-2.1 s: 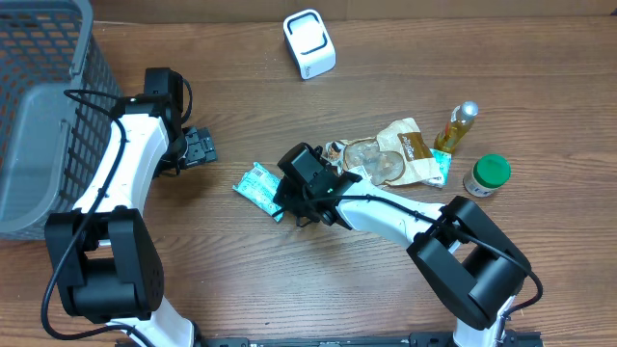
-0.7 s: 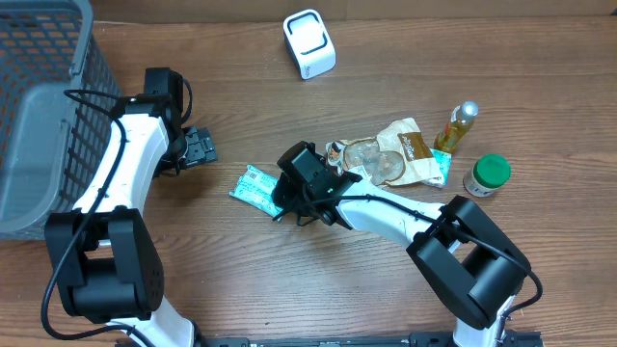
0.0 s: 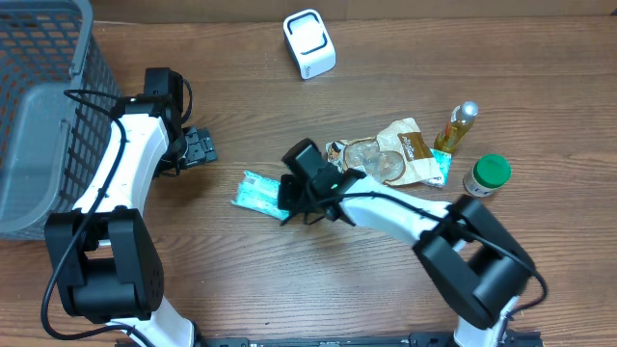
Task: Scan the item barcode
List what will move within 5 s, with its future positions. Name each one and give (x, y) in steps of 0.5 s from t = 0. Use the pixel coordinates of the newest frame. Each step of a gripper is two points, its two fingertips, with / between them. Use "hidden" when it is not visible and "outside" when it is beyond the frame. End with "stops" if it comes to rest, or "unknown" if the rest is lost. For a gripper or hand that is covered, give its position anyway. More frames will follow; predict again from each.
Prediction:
teal wipes packet: (261, 196) (294, 96) (316, 39) (322, 25) (340, 12) hidden (307, 157) (324, 208) stops
robot's right gripper: (284, 197)/(284, 197) (317, 98)/(317, 98) (329, 44)/(329, 44) (334, 33)/(334, 32) (334, 21)/(334, 21) (324, 56)/(324, 56) (324, 159)/(325, 159) (315, 190)/(357, 170) (350, 157)/(396, 152) stops

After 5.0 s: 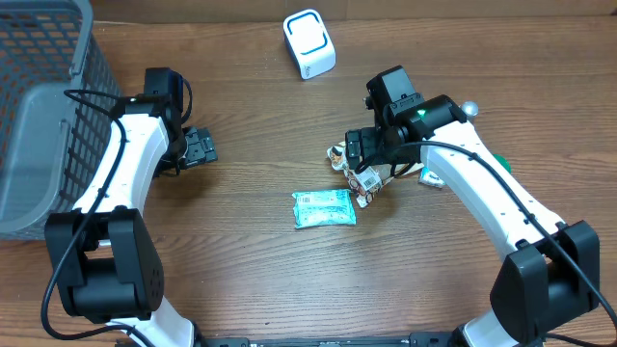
robot's left gripper: (160, 172)/(205, 158) (160, 172)/(205, 158) (160, 172)/(205, 158) (136, 149)/(186, 130) (92, 155)/(153, 130) (110, 223)/(170, 200) (79, 121)/(142, 95) outside (37, 142)/(105, 133) (67, 190)/(129, 185) (76, 211)/(137, 209)

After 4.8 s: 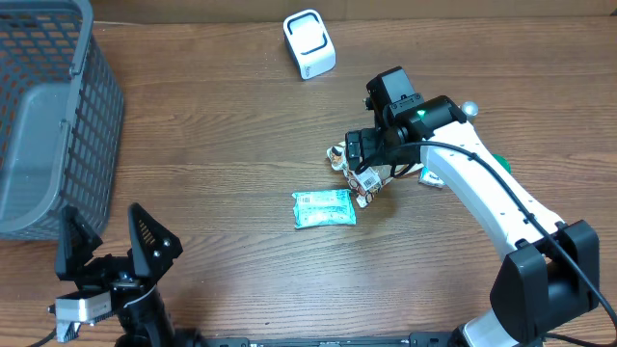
robot's left gripper: (71, 205)/(133, 203) (82, 208)/(141, 206) (113, 196)/(165, 186) (143, 211)/(188, 196) stops
robot's right gripper: (352, 156)/(398, 152) (352, 156)/(398, 152) (352, 156)/(398, 153) (352, 156)/(398, 152) (352, 156)/(398, 152) (352, 156)/(398, 152) (352, 156)/(398, 152) (344, 142)/(389, 139) (336, 129)/(380, 120) (360, 137)/(407, 119) (412, 170)/(464, 149)

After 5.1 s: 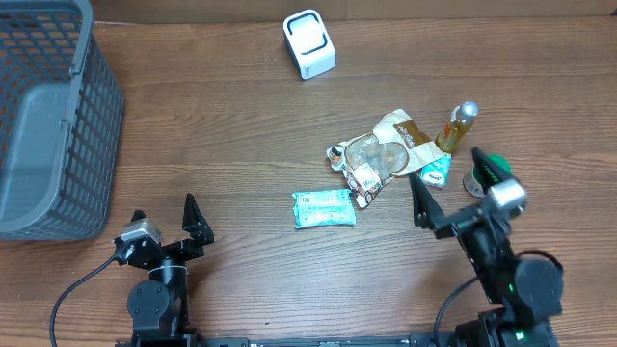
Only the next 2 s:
robot's right gripper: (418, 174)/(472, 151) (436, 193)/(497, 165) (425, 206)/(481, 180) (404, 210)/(450, 192) (404, 210)/(450, 192)

